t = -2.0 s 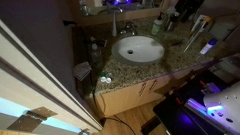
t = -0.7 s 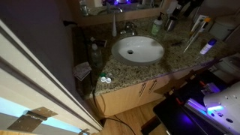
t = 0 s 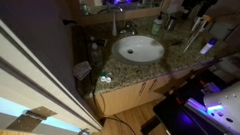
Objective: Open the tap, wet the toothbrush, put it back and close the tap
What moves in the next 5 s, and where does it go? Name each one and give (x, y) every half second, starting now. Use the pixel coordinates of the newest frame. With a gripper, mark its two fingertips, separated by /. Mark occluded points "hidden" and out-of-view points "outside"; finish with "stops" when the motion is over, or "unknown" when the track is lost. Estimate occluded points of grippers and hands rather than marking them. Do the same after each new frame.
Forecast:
gripper: (198, 16)/(184, 19) (198, 18)/(183, 20) (170, 26)/(156, 29) (166, 24)/(152, 26) (156, 26)/(146, 30) (158, 22)/(147, 24) (156, 17)/(147, 18) (161, 11)/(153, 12) (149, 20)/(141, 21) (147, 21)/(139, 23) (139, 26)/(131, 28)

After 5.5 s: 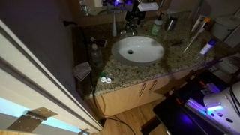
gripper: (138, 24)/(129, 26) (137, 23)/(127, 24) (137, 24)/(128, 26) (134, 26)/(129, 27) (134, 26)/(131, 26) (132, 18)/(129, 18) (136, 7)/(131, 7) outside outside outside (187, 4)/outside

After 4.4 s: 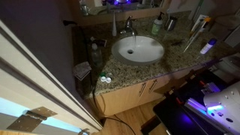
gripper: outside (186, 3)/outside (189, 5)/outside (188, 14)/(178, 10) (183, 19)/(174, 15) (178, 15)/(171, 10) (177, 15)/(171, 10) (173, 18)/(168, 13) (170, 18)/(167, 15) (168, 17)/(168, 17) (170, 15)/(169, 14)

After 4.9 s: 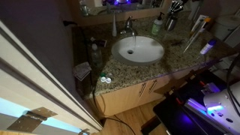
metal cup: (171, 24) (178, 23) (185, 23) stops
toothbrush: (170, 17) (168, 24) (166, 31) stops
gripper: (169, 16)/(169, 16) (179, 3)/(178, 3) outside outside (197, 11)/(196, 11) (174, 21)/(173, 20) (169, 27)/(168, 27) (173, 29)/(168, 27) (176, 27)/(168, 23) stops

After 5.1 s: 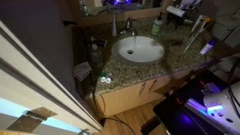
toothbrush: (166, 31) (166, 31) (166, 31) (166, 31) (166, 31) (166, 31) (166, 31) (166, 31) (167, 30) (168, 29) (168, 24)
gripper: (176, 28)/(168, 24) (175, 28)/(167, 24) (175, 28)/(168, 24) (174, 28)/(166, 23) (180, 17)/(172, 12) (182, 14)/(174, 9) (177, 25)/(170, 20) (175, 30)/(167, 27) (172, 29)/(168, 27) (170, 27)/(169, 27) (172, 20)/(171, 20)

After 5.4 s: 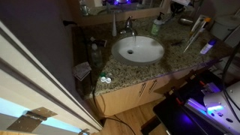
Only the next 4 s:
toothbrush: (169, 19) (170, 18) (170, 21) (174, 30) (189, 29) (193, 31) (179, 39) (170, 39) (164, 36)
gripper: (173, 16)/(173, 16) (172, 16)/(171, 16) (172, 18)/(171, 17) (173, 26)/(172, 26) (183, 24)/(183, 24) (191, 22)/(190, 22) (170, 37)/(169, 37) (167, 36)/(166, 36) (166, 33)/(165, 33)

